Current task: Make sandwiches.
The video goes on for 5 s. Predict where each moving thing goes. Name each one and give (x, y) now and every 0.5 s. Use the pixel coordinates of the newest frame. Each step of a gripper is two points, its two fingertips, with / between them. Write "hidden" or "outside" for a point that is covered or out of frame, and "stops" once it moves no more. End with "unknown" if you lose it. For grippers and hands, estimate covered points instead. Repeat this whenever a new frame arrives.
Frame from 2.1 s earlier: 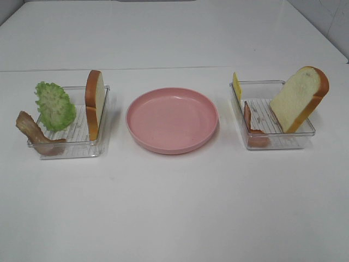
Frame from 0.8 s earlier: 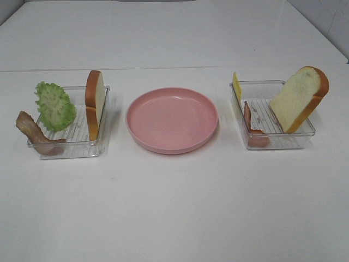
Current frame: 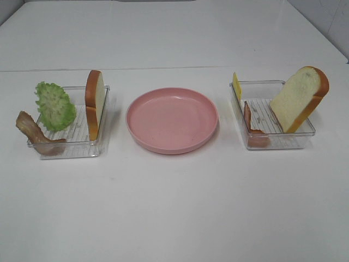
white bread slice: (95, 105) (95, 105) (95, 105) (95, 105) (95, 105) (95, 105) (92, 99) (89, 92) (104, 67) (147, 87) (185, 105)
left gripper: outside outside outside outside (57, 67)/(104, 69) (69, 88)/(113, 92) (74, 82)/(104, 86) (79, 75)/(94, 78) (91, 47)/(105, 51) (132, 72)/(145, 73) (169, 95)/(181, 92)

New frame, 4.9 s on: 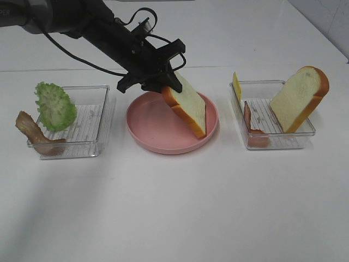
white bread slice: (184, 105) (185, 110) (175, 117) (172, 120) stops
green lettuce leaf: (55, 107) (55, 107) (55, 107) (55, 107) (55, 107) (55, 107) (55, 107) (55, 107) (55, 107) (65, 65) (136, 54)
left gripper: (168, 94)/(181, 92) (165, 96)/(182, 93) (149, 90)/(178, 89) (115, 78)/(151, 78) (70, 63)/(110, 63) (15, 62)/(57, 62) (12, 87)/(51, 86) (24, 99)/(50, 99) (35, 101)/(42, 102) (55, 60)/(60, 60) (129, 49)/(133, 47)

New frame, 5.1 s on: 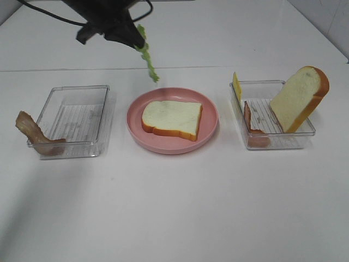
green lettuce leaf: (146, 53) (203, 85) (192, 103) (178, 108) (173, 110) stops
left gripper: (140, 47)/(143, 45) (196, 82)/(200, 80) (178, 98)/(182, 98) (155, 103)/(175, 101) (132, 87)/(168, 82) (96, 72)/(132, 67) (46, 77)/(79, 75) (0, 84)/(29, 83) (0, 110)/(28, 108) (5, 130)/(42, 129) (25, 126)/(35, 126)

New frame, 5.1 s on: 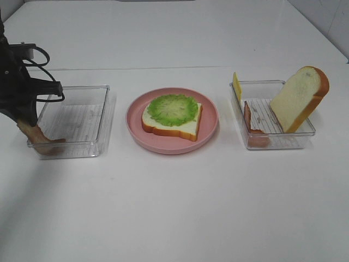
brown bacon strip: (38, 136) (73, 107) (109, 78) (150, 58) (190, 78) (190, 105) (176, 109) (170, 112) stops
left gripper: (28, 125)/(34, 126) (67, 96)/(72, 95) (105, 67)/(110, 65) (148, 46)/(152, 43) (186, 67)/(190, 64) (181, 94)/(185, 92) (154, 101)/(165, 98) (124, 93)/(159, 88) (74, 43)/(121, 41) (32, 7)/(88, 3) outside

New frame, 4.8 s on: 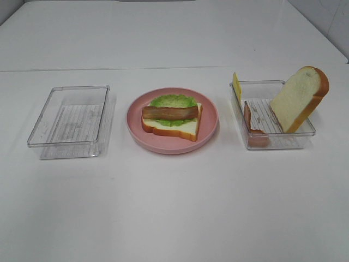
reddish bacon strip: (254, 128) (254, 128) (254, 128) (254, 128) (254, 128) (254, 128) (254, 128) (254, 128) (254, 128) (252, 119) (221, 90)
right gripper: outside outside outside outside outside (267, 80)/(306, 87) (252, 89)/(291, 95) (236, 103)/(267, 107) (241, 110)/(255, 112) (244, 105)/(247, 107) (220, 74)/(223, 76)

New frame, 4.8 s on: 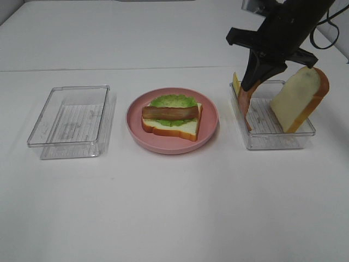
reddish bacon strip: (246, 103) (185, 70) (141, 75) (141, 94) (152, 102) (163, 110) stops
right gripper: (243, 89)/(246, 91) (185, 52)/(188, 55) (142, 55)/(145, 59) (143, 77)/(146, 80) (157, 85)/(170, 92) (171, 94)/(195, 103) (194, 77)/(224, 81) (222, 64)/(252, 65) (227, 78)/(254, 78) (232, 90)/(246, 89) (238, 88)/(243, 87)

